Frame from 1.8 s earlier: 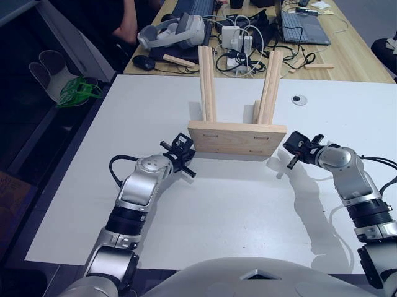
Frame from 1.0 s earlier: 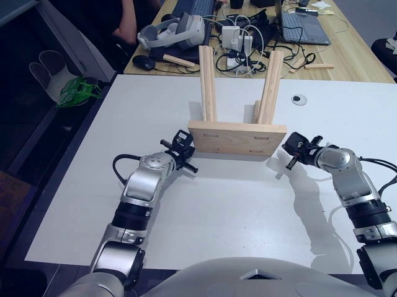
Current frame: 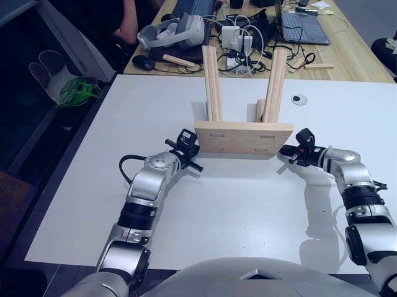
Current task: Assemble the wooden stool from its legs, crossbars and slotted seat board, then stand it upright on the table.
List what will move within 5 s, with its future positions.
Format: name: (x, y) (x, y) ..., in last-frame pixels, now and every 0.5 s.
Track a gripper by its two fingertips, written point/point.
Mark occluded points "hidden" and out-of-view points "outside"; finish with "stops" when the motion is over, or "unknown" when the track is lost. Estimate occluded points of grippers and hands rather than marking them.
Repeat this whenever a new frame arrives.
wooden stool: (244, 114) (244, 114) (244, 114) (244, 115) (244, 116) (245, 111) (242, 103) (241, 98) (241, 92) (240, 88) (238, 85)
left gripper: (197, 145)/(199, 147) (197, 145)/(199, 147) (197, 145)/(199, 147) (197, 145)/(198, 147) (197, 146)/(198, 148) (196, 141)/(198, 143) (194, 135)/(196, 137) (190, 126)/(192, 128) (185, 117)/(187, 119) (183, 111)/(184, 113) (181, 106)/(183, 109)
right gripper: (279, 151)/(280, 148) (278, 153)/(279, 151) (278, 153)/(279, 150) (278, 153)/(279, 151) (279, 156)/(280, 153) (280, 153)/(281, 151) (285, 141)/(286, 138) (284, 137)/(285, 135) (283, 133)/(283, 131) (283, 129)/(284, 126) (284, 124)/(285, 121)

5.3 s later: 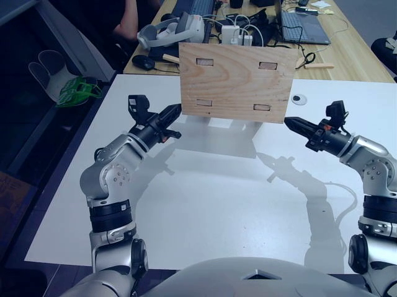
left gripper: (180, 104)/(182, 106) (178, 97)/(180, 98) (176, 90)/(178, 91) (174, 82)/(176, 84) (171, 76)/(173, 77) (175, 82)/(178, 83) (178, 97)/(181, 97) (177, 91)/(179, 91) (171, 81)/(173, 81) (163, 75)/(166, 75) (163, 75)/(166, 75)
right gripper: (284, 121)/(285, 118) (286, 114)/(287, 112) (287, 108)/(289, 106) (288, 102)/(290, 100) (288, 98)/(290, 95) (288, 105)/(290, 103) (304, 109)/(306, 108) (316, 99)/(319, 98) (318, 91)/(320, 90) (318, 85)/(320, 85) (317, 85)/(320, 85)

